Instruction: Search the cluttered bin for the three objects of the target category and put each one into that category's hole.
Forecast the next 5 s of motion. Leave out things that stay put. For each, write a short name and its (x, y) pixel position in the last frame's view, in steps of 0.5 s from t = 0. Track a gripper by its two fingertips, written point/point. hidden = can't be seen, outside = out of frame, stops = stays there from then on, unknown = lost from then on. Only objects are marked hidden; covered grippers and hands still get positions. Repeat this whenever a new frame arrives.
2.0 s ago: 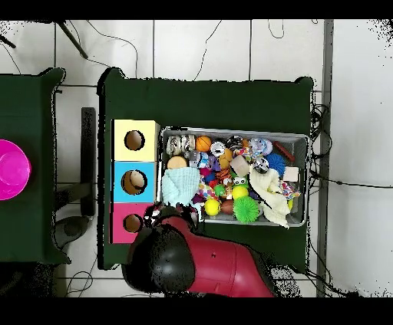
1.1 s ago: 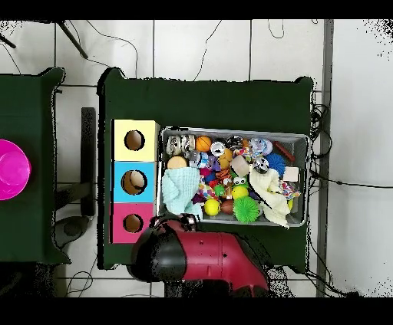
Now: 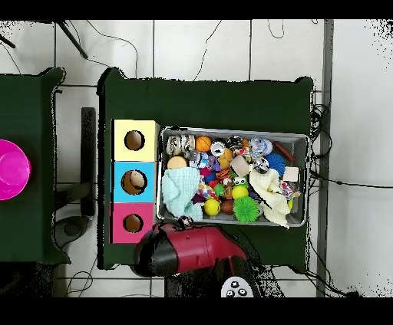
gripper: (172, 222)/(184, 218) (182, 219)/(194, 216) (191, 199)/(203, 196) (199, 187)/(212, 185) (187, 188)/(198, 185) (185, 188)/(196, 185) (197, 188)/(208, 186) (207, 194)/(219, 192) (199, 199)/(208, 192) (178, 194)/(184, 185) (174, 182)/(178, 172)

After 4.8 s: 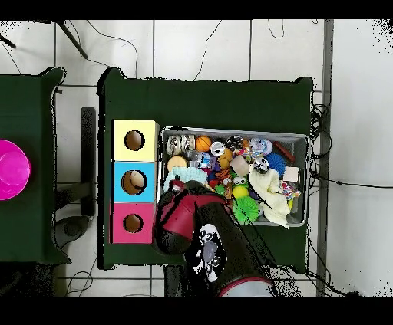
gripper: (174, 188)/(178, 178) (188, 175)/(193, 165) (198, 187)/(204, 178) (190, 190)/(195, 181) (197, 186)/(203, 177) (210, 186)/(218, 177) (202, 183)/(209, 174) (197, 179)/(204, 170) (201, 174)/(207, 165) (202, 173)/(209, 164) (210, 169)/(218, 160)

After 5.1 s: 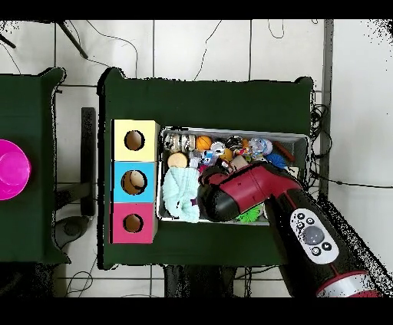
gripper: (211, 168)/(220, 159) (207, 168)/(215, 159) (197, 161)/(200, 151) (193, 148)/(189, 137) (201, 162)/(201, 150) (201, 170)/(204, 159) (208, 174)/(212, 163) (218, 174)/(222, 163) (222, 175)/(225, 164) (218, 172)/(222, 162) (221, 172)/(225, 162)

